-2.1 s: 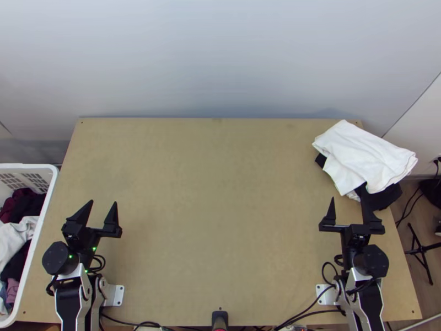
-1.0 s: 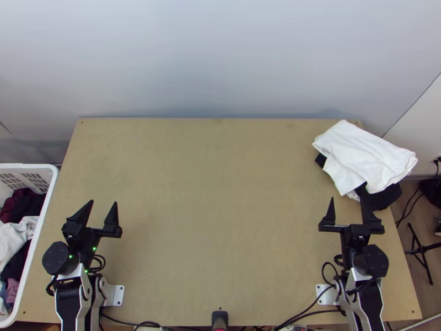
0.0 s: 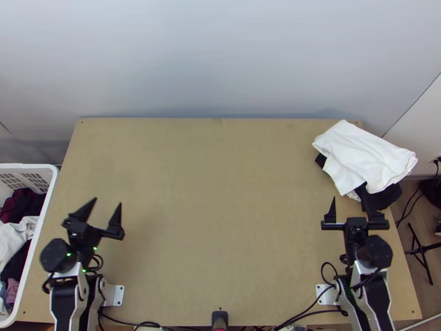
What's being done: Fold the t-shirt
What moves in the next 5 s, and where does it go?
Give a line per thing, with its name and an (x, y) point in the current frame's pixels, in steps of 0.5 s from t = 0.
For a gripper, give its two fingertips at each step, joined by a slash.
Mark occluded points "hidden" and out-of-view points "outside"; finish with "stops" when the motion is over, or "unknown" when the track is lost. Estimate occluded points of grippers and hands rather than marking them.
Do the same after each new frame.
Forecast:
white t-shirt: (12, 240) (12, 240) (12, 240) (12, 240) (12, 240) (14, 239) (14, 239) (12, 228) (11, 205) (10, 204) (22, 179)
robot's left gripper: (99, 198)/(124, 204) (57, 178)/(85, 180) (1, 215)/(26, 211) outside/(6, 235) outside/(12, 230) (7, 229)/(15, 225) (11, 228)/(12, 228) outside outside outside outside
robot's right gripper: (333, 196)/(364, 194) (334, 182)/(367, 178) (330, 167)/(363, 162) (328, 162)/(360, 158) (330, 162)/(362, 157) (329, 162)/(362, 159) (331, 162)/(363, 160) (334, 165)/(367, 163) (337, 179)/(368, 179) (341, 196)/(373, 198) (344, 200)/(375, 203)

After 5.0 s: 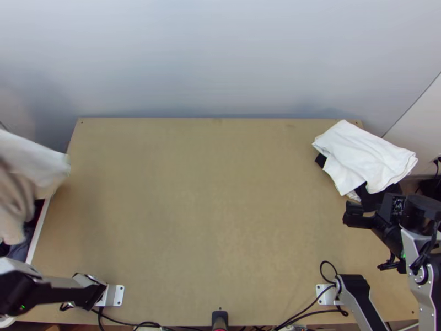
white t-shirt: (22, 179) (70, 191) (117, 203) (155, 213) stops
robot's left gripper: outside (135, 163)/(135, 163) (226, 201)/(227, 201) (248, 213)/(263, 225) (176, 179)/(191, 183) (118, 178)/(134, 182) (127, 188)/(143, 193) (135, 190)/(150, 195) (144, 189)/(146, 190) (139, 184)/(141, 185) (130, 175)/(144, 175)
robot's right gripper: (344, 200)/(375, 203) (348, 209)/(380, 213) (354, 214)/(385, 222) (361, 216)/(392, 228) (337, 217)/(366, 222) (326, 214)/(354, 216) (325, 214)/(353, 216) (326, 214)/(353, 216) (326, 215)/(354, 217) (300, 222)/(324, 217) (250, 215)/(268, 199)

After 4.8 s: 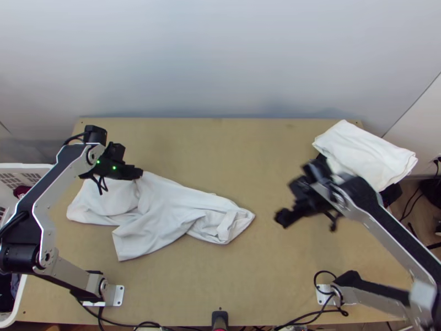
white t-shirt: (154, 212) (154, 212) (154, 212) (154, 212) (154, 212) (154, 212) (159, 210) (171, 206) (184, 202) (194, 204) (203, 208)
robot's left gripper: (138, 178)/(139, 178) (117, 172)/(135, 170) (91, 173)/(110, 171) (73, 176)/(93, 174) (63, 182)/(84, 179) (61, 183)/(81, 180) (59, 186)/(79, 182) (63, 188)/(82, 184) (73, 186)/(92, 184) (94, 182)/(112, 184) (130, 164)/(148, 170)
robot's right gripper: (273, 221)/(293, 208) (217, 220)/(232, 200) (190, 238)/(201, 212) (183, 252)/(189, 224) (179, 251)/(182, 224) (179, 244)/(180, 223) (174, 230)/(174, 228) (183, 203)/(183, 203) (242, 160)/(242, 160) (284, 187)/(285, 187) (305, 218)/(306, 218)

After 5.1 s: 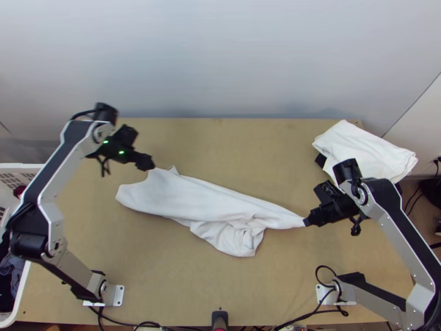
white t-shirt: (205, 209) (205, 210) (205, 210) (204, 210) (203, 212) (201, 215) (200, 217) (200, 217) (200, 217) (199, 216) (199, 209)
robot's left gripper: (139, 162)/(156, 168) (160, 169)/(175, 177) (162, 174)/(174, 182) (164, 180)/(164, 180) (144, 209)/(144, 209) (132, 233)/(146, 247) (136, 209)/(154, 219) (139, 205)/(156, 214) (142, 206)/(150, 210) (143, 208)/(143, 208) (134, 191)/(134, 191)
robot's right gripper: (306, 222)/(306, 222) (306, 226)/(306, 226) (306, 223)/(306, 223) (306, 224)/(306, 224) (305, 229)/(305, 229) (303, 233)/(303, 233) (304, 233)/(304, 233) (304, 230)/(304, 230) (303, 230)/(303, 230) (303, 230)/(303, 230) (304, 220)/(304, 220)

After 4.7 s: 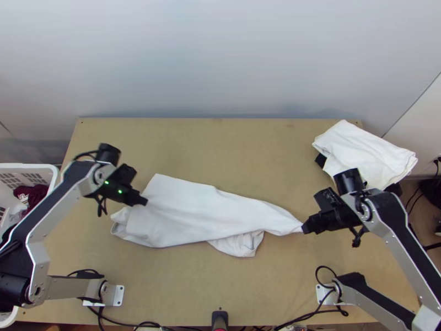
white t-shirt: (199, 216) (199, 204) (200, 192) (200, 181) (210, 214) (200, 218) (204, 202) (208, 199) (212, 196) (212, 198) (212, 201)
robot's left gripper: (141, 203)/(141, 203) (127, 179)/(127, 179) (95, 149)/(95, 149) (34, 125)/(34, 125) outside (31, 147)/(31, 147) (109, 137)/(109, 137) (131, 119)/(131, 119) (147, 141)/(147, 141) (145, 152)/(145, 152) (140, 149)/(140, 149)
robot's right gripper: (302, 227)/(302, 227) (306, 214)/(306, 214) (312, 193)/(312, 193) (364, 167)/(365, 167) (433, 166)/(433, 166) (370, 161)/(370, 161) (307, 140)/(307, 140) (299, 110)/(299, 110) (281, 137)/(281, 137) (281, 157)/(281, 157) (288, 167)/(289, 167)

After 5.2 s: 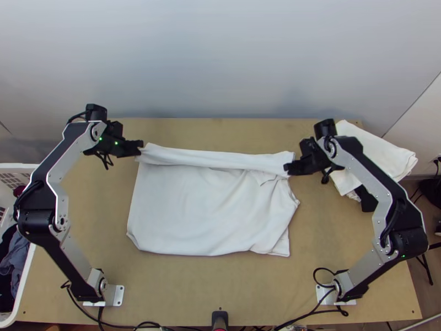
robot's left gripper: (140, 155)/(140, 155) (142, 165)/(142, 165) (136, 169)/(153, 166) (136, 172)/(154, 170) (132, 181)/(149, 183) (132, 203)/(148, 214) (133, 209)/(150, 221) (132, 216)/(149, 228) (129, 224)/(147, 237) (128, 231)/(145, 246) (127, 231)/(144, 246)
robot's right gripper: (288, 173)/(288, 173) (284, 187)/(285, 187) (276, 187)/(293, 184) (277, 189)/(296, 185) (277, 209)/(296, 203) (278, 242)/(296, 230) (277, 241)/(295, 229) (278, 241)/(296, 230) (280, 247)/(299, 235) (279, 253)/(297, 240) (276, 252)/(293, 238)

